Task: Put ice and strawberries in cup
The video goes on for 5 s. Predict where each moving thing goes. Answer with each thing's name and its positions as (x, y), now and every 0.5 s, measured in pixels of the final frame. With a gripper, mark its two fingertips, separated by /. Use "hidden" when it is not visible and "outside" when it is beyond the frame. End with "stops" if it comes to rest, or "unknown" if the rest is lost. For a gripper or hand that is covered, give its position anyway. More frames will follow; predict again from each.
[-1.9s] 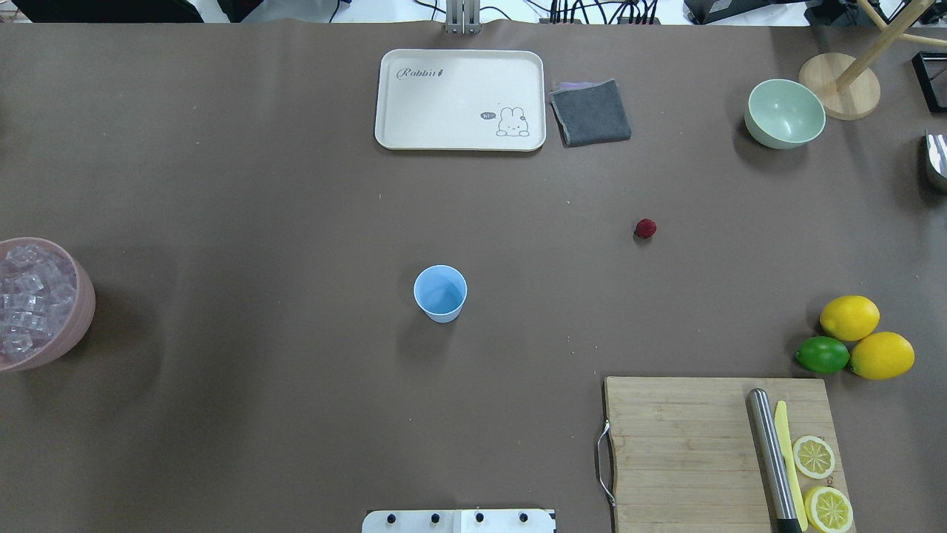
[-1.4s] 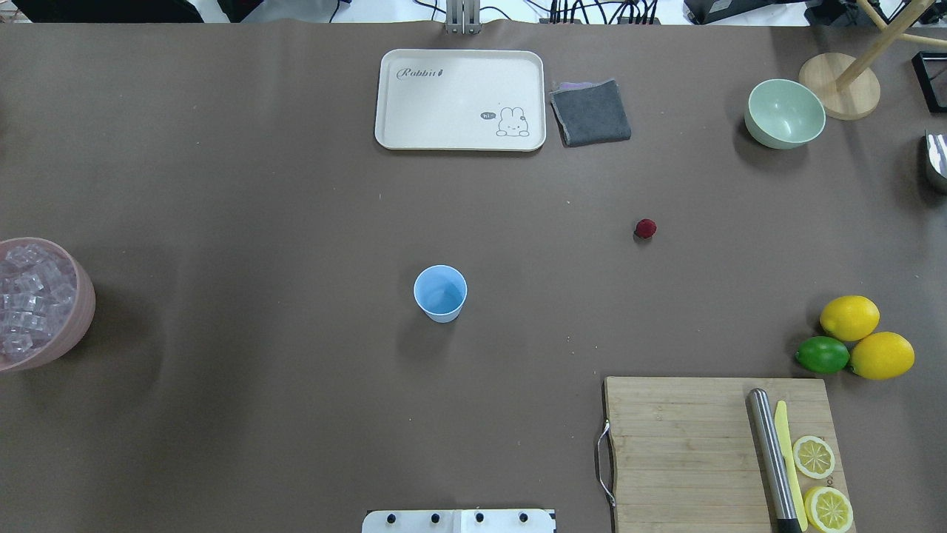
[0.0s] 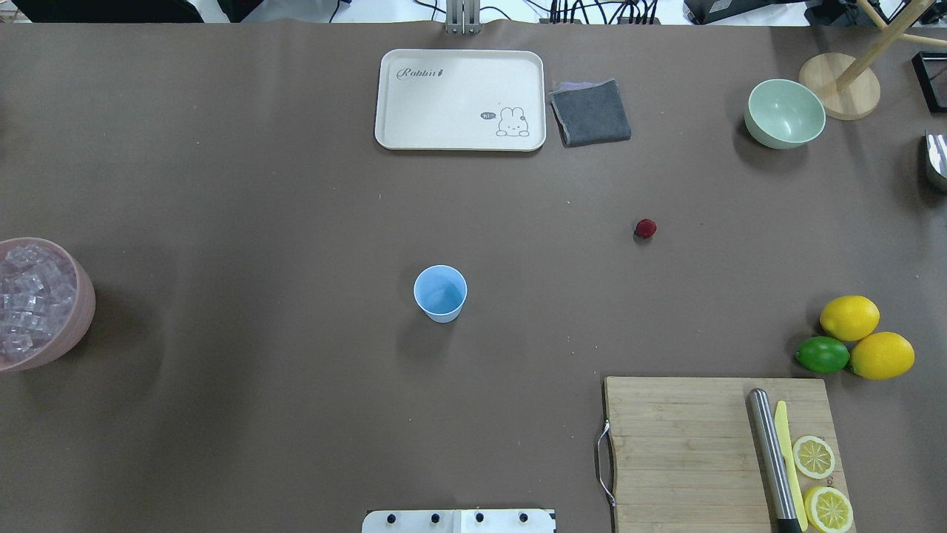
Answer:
robot's left gripper: outside outside outside outside outside outside outside outside outside/(3, 273) outside/(38, 290) (4, 302)/(51, 303)

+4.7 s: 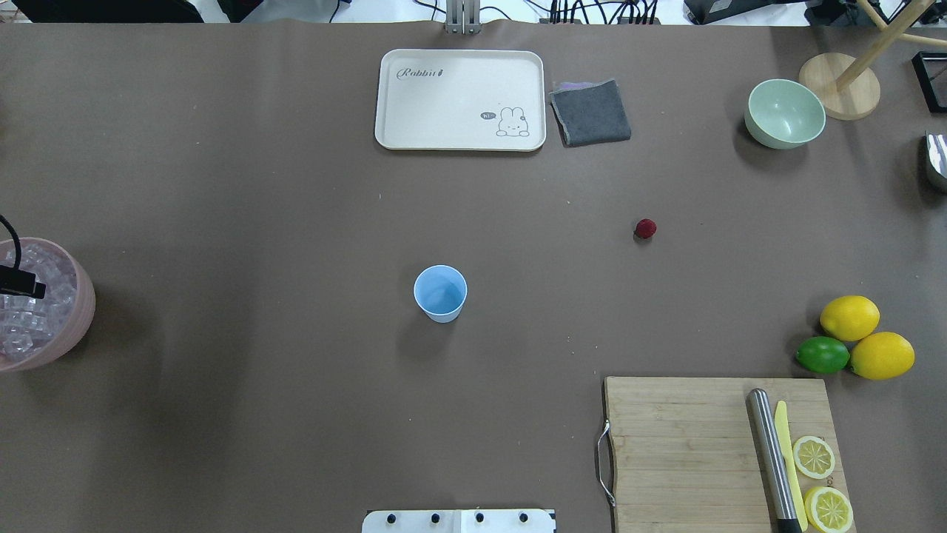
clear ice cube: (18, 343) (18, 343) (18, 343) (18, 343) (21, 343) (26, 342) (77, 284) (205, 230) (337, 246) (397, 266) (420, 282)
robot's left gripper: outside/(46, 294) (9, 306)/(53, 307) (19, 313)/(57, 314) (31, 316)/(52, 316) (35, 323)/(50, 323) (27, 324)/(41, 324) (74, 278)/(89, 277) (199, 216)/(216, 213) (333, 239)/(349, 236) (401, 270)/(417, 266) (414, 279)/(430, 276)

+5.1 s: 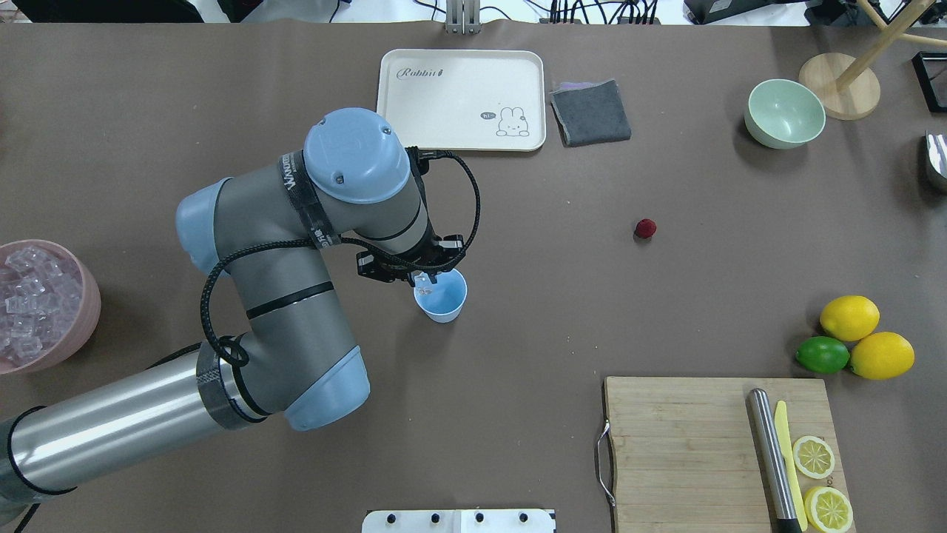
clear ice cube: (423, 284) (442, 294) stops
robot's left gripper: (415, 279)/(431, 277) (408, 279)/(450, 272) (301, 234)/(344, 234) (147, 226)/(195, 234) (13, 238)/(61, 257) outside/(7, 279) outside outside/(1, 304) outside/(3, 337) outside outside/(4, 354)

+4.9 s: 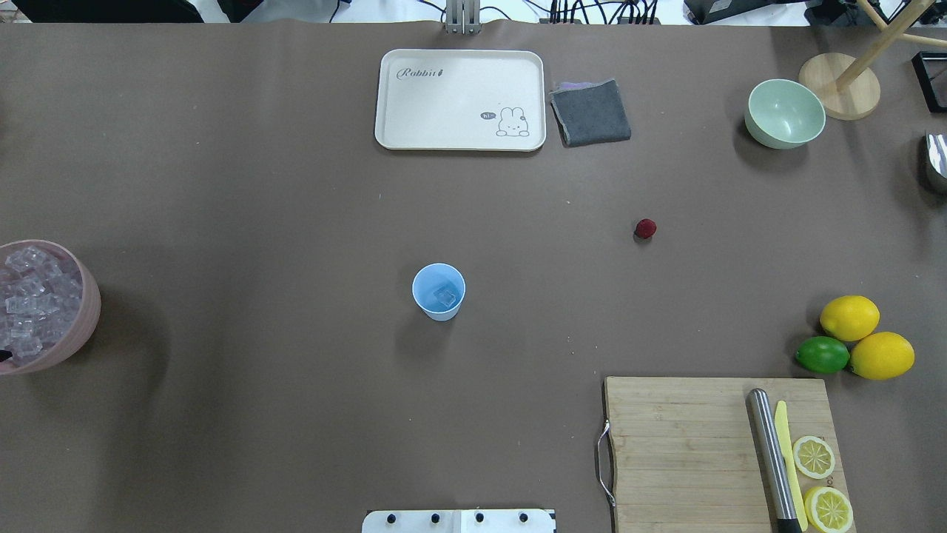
clear ice cube: hidden hidden hidden (8, 344) (22, 307) (64, 277) (150, 278) (309, 310) (386, 315) (421, 292) (422, 288)
robot's left gripper: outside/(4, 354) outside/(5, 354) outside/(3, 348) outside/(3, 341) (8, 300)/(13, 313) (55, 252)/(64, 264) (188, 269)/(197, 278) (310, 294)/(323, 302) (383, 302)/(396, 309) (424, 276)/(438, 283) (441, 266)/(454, 273)

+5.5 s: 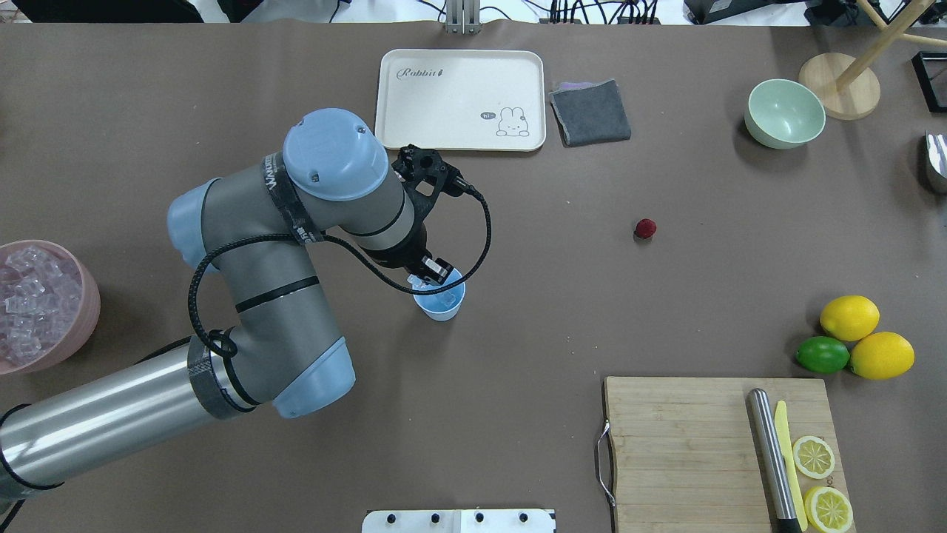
clear ice cube: (422, 284) (430, 301) stops
robot's left gripper: (416, 269)/(429, 277) (414, 271)/(432, 282) (392, 261)/(430, 285) (279, 211)/(308, 247) (149, 194)/(171, 241) (37, 221)/(53, 272) outside/(13, 289) outside outside outside outside

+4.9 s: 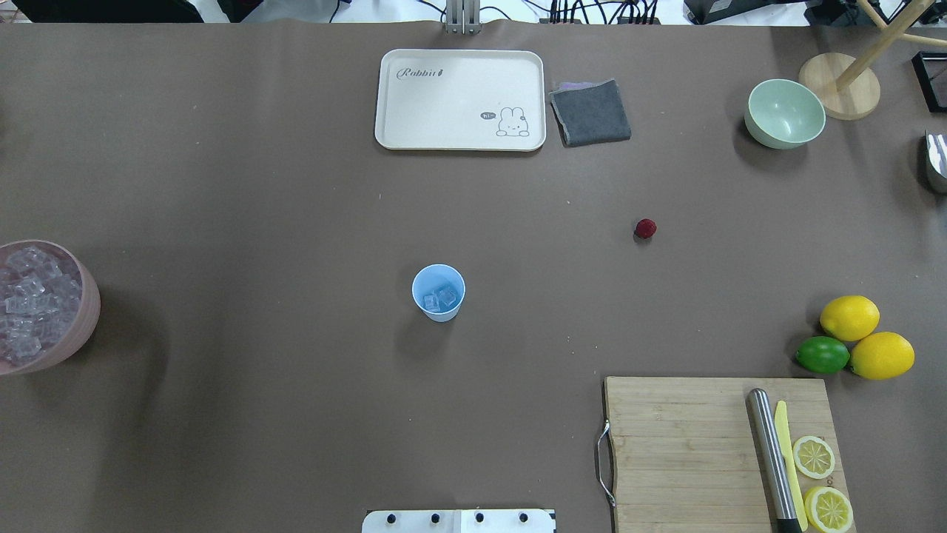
clear ice cube: hidden hidden hidden hidden hidden (68, 252) (232, 247) (371, 311) (403, 314) (423, 310) (440, 306)
robot's left gripper: outside outside/(1, 326) outside outside outside (39, 242)/(46, 256) (231, 232)/(243, 242) (374, 300)/(388, 308) (421, 314)/(436, 322) (428, 303)/(442, 311) (431, 291)/(445, 298)

